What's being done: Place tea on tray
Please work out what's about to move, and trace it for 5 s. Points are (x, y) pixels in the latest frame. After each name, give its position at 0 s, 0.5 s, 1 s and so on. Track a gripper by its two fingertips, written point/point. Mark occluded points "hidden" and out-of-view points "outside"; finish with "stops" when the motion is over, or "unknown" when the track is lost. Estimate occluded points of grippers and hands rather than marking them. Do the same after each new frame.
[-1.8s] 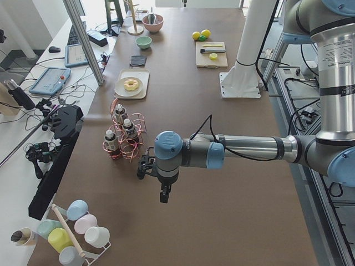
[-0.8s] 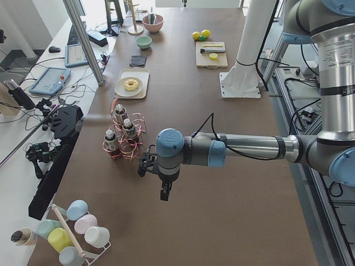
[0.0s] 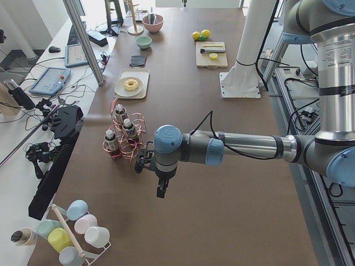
tea bottle with white cap: (130, 132) (130, 132) (130, 132) (130, 132) (130, 132) (130, 132) (130, 132) (130, 131) (131, 126) (131, 121) (141, 103)
robot's left gripper: (162, 194)/(167, 174) (157, 191)/(164, 172) (138, 170)/(148, 152) (133, 143)/(141, 128) (134, 132)/(141, 118) (131, 129)/(136, 118) (125, 128)/(130, 118) (126, 128)/(130, 120) (127, 124)/(129, 119) (125, 112)/(128, 107) (130, 92)/(133, 87)

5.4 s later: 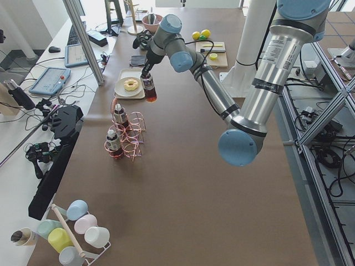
tea bottle with white cap: (149, 88) (158, 80) (167, 73) (169, 73) stops
robot's left gripper: (144, 76)/(146, 72) (158, 66)/(161, 62) (169, 63)/(172, 60) (171, 65)/(173, 62) (170, 64)/(173, 61) (168, 62)/(174, 54) (160, 73)/(165, 63) (154, 98)/(161, 87) (151, 135)/(160, 123) (148, 153)/(157, 140) (148, 155)/(158, 142)
robot's right gripper: (184, 10)/(182, 7) (184, 10)/(182, 7) (184, 10)/(182, 7) (184, 10)/(182, 7) (184, 10)/(182, 7) (184, 10)/(182, 7) (181, 9)/(178, 6) (171, 8)/(168, 6) (166, 25)/(164, 23) (171, 48)/(170, 42) (172, 59)/(172, 51)

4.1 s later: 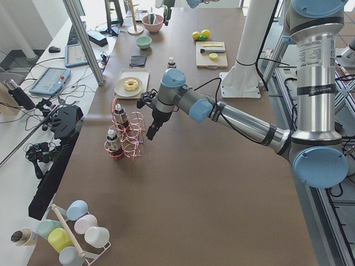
tea bottle with white cap: (172, 74) (172, 74) (172, 74) (172, 74) (172, 74) (172, 74) (172, 74) (161, 69) (149, 63) (138, 58) (137, 60)
robot's left gripper: (150, 140)/(159, 128) (148, 153)/(157, 140) (148, 155)/(158, 142) (148, 156)/(158, 143) (148, 156)/(158, 143) (148, 156)/(158, 142) (148, 155)/(158, 142) (149, 155)/(158, 142) (149, 154)/(158, 141) stops
robot's right gripper: (167, 31)/(165, 28) (171, 50)/(171, 44) (172, 60)/(172, 53) (174, 63)/(174, 56) (174, 65)/(173, 58) (173, 67)/(172, 61) (172, 66)/(172, 61) (169, 63)/(169, 60) (156, 50)/(156, 48) (136, 49)/(136, 46) (133, 52)/(133, 49)

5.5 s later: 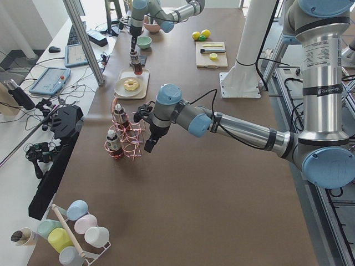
robot's left gripper: (149, 151)/(159, 138) (149, 151)/(159, 138) (148, 152)/(158, 138) (149, 154)/(159, 141) (156, 171)/(162, 154) (169, 185)/(174, 165) (173, 191)/(177, 171) (178, 199)/(180, 178) (183, 204)/(184, 183) stops
robot's right gripper: (134, 56)/(134, 53) (135, 57)/(135, 54) (134, 57)/(135, 51) (133, 49)/(134, 43) (142, 32)/(142, 26) (159, 20)/(158, 16) (176, 16)/(175, 12) (182, 14)/(181, 9) stops

